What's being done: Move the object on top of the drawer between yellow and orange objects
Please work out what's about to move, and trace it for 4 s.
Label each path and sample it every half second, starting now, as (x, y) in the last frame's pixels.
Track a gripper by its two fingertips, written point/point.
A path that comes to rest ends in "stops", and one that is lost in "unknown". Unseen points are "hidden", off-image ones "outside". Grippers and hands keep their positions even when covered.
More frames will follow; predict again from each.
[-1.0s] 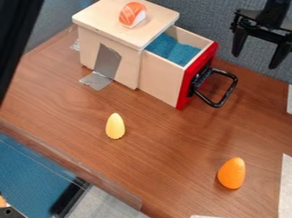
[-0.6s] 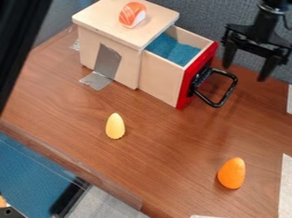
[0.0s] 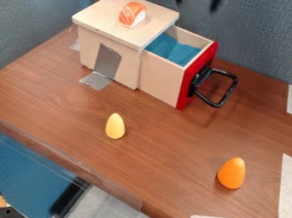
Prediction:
salmon sushi toy: (132, 15) (133, 15) (134, 15) (138, 13) (147, 46) (158, 88) (159, 132) (161, 142) (162, 146)
black robot gripper: (178, 2)/(213, 12) outside (122, 17)/(150, 26) (126, 15)/(149, 23) (136, 46)/(157, 55) (147, 87)/(168, 98) (148, 130)/(169, 143) (147, 137)/(173, 152) (154, 134)/(187, 155)

